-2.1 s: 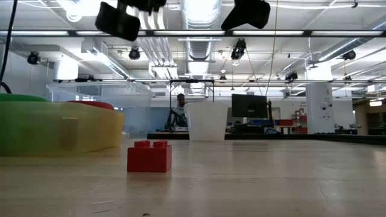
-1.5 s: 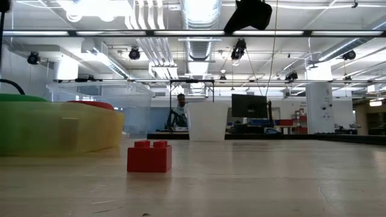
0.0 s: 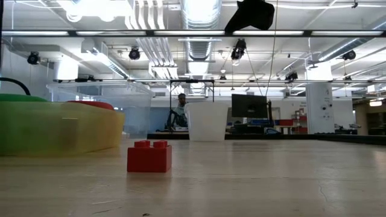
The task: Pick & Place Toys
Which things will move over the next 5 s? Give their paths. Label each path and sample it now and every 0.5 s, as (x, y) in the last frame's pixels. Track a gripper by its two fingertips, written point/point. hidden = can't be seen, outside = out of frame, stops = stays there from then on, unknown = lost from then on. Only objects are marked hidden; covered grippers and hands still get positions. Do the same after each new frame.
red toy brick: (149, 157) (149, 157) (149, 157) (149, 157) (149, 157) (149, 157) (149, 157) (150, 149) (151, 116) hidden hidden
robot's left gripper: outside outside outside outside outside outside outside outside outside (120, 14)/outside (159, 1)/outside
robot's right gripper: outside/(228, 31) outside/(228, 31) outside/(207, 17) (177, 30)/(180, 67) (141, 104)/(157, 116) (146, 142)/(162, 135) (149, 170)/(162, 157) (152, 165)/(158, 160) (154, 102)/(160, 104) outside outside

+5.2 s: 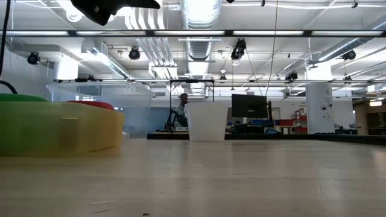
robot's left gripper: (161, 3)/outside (167, 12)/outside (171, 7)/outside outside outside (104, 11)/(110, 0) outside outside outside outside outside
robot's right gripper: outside outside outside outside outside outside/(199, 22) (211, 18)/(223, 34) (210, 20)/(224, 36) stops

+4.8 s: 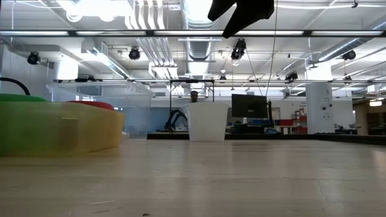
robot's left gripper: outside outside outside outside outside (141, 6)/(141, 5) outside (94, 18)/(93, 17) (90, 30)/(89, 29) (78, 39)/(77, 38) (81, 50)/(80, 50)
robot's right gripper: (212, 21)/(225, 37) (217, 25)/(229, 40) outside/(235, 15) outside outside outside outside outside (339, 1)/(337, 3) (337, 15)/(335, 17) (337, 15)/(335, 17)

